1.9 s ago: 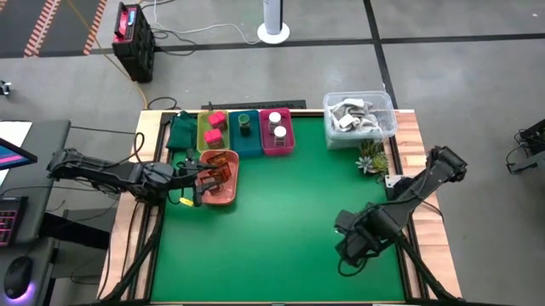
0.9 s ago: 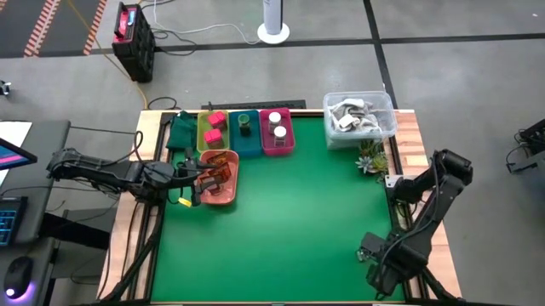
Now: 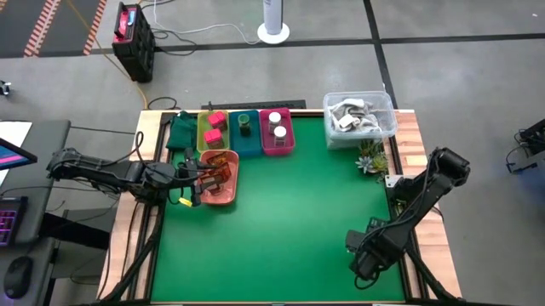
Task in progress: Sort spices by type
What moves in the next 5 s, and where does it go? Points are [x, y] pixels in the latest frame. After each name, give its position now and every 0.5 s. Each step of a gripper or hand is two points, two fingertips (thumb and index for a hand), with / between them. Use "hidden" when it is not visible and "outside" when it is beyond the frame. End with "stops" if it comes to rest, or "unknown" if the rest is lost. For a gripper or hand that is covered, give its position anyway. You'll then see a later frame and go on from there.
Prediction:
green-capped spice jar: hidden hidden hidden hidden [267, 172] [267, 171] [267, 171] [266, 168] [261, 150] [252, 129] [247, 129]
robot's left gripper: [217, 167]/[219, 180] [217, 168]/[219, 181] [216, 165]/[218, 178] [227, 163]/[230, 176] [254, 162]/[256, 176] [268, 156]/[270, 175] [269, 157]/[271, 174] [270, 161]/[270, 172] [264, 141]/[266, 152] [248, 124]/[254, 133] [247, 126]/[253, 134]
robot's right gripper: [366, 260]/[370, 241] [365, 256]/[368, 243] [345, 233]/[347, 221] [311, 195]/[314, 184] [280, 172]/[282, 161] [274, 174]/[275, 162] [272, 176]/[273, 163] [273, 178]/[273, 161] [289, 169]/[293, 150] [280, 165]/[286, 148] [278, 169]/[284, 151]

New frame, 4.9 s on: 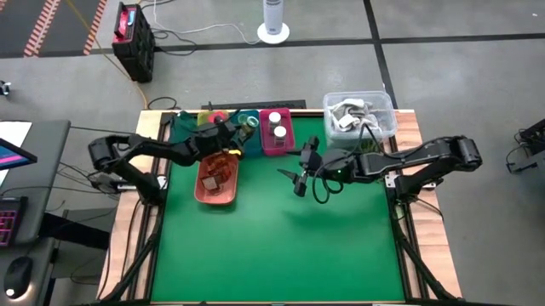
robot's left gripper: [246, 125]/[252, 133] [250, 128]/[255, 136] [249, 127]/[255, 135] [246, 122]/[252, 131] [249, 123]/[255, 132] [251, 123]/[257, 133] [251, 124]/[258, 137] [228, 118]/[237, 131] [220, 131]/[227, 145] stops
robot's right gripper: [278, 168]/[284, 150] [281, 172]/[286, 154] [268, 158]/[275, 142] [252, 135]/[262, 122] [249, 129]/[260, 115] [249, 126]/[258, 114] [251, 125]/[257, 115] [249, 126]/[256, 117] [235, 131]/[242, 122] [239, 131]/[247, 123] [239, 138]/[246, 128]

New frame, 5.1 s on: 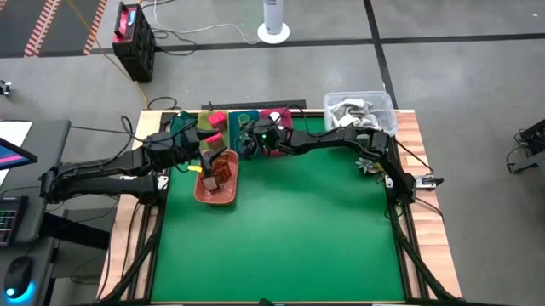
human hand: outside outside outside outside outside outside outside outside [0, 280]/[12, 272] [1, 278]/[12, 267] [2, 275]/[13, 261]
robot's left gripper: [220, 132]/[227, 146] [213, 136]/[219, 150] [212, 159]/[213, 173] [210, 169]/[211, 182] [212, 186]/[210, 197] stops
robot's right gripper: [239, 138]/[247, 128] [251, 133]/[259, 119] [291, 154]/[297, 140] [329, 168]/[332, 152] [342, 183]/[339, 168] [347, 193]/[341, 178] [341, 200]/[337, 185] stops

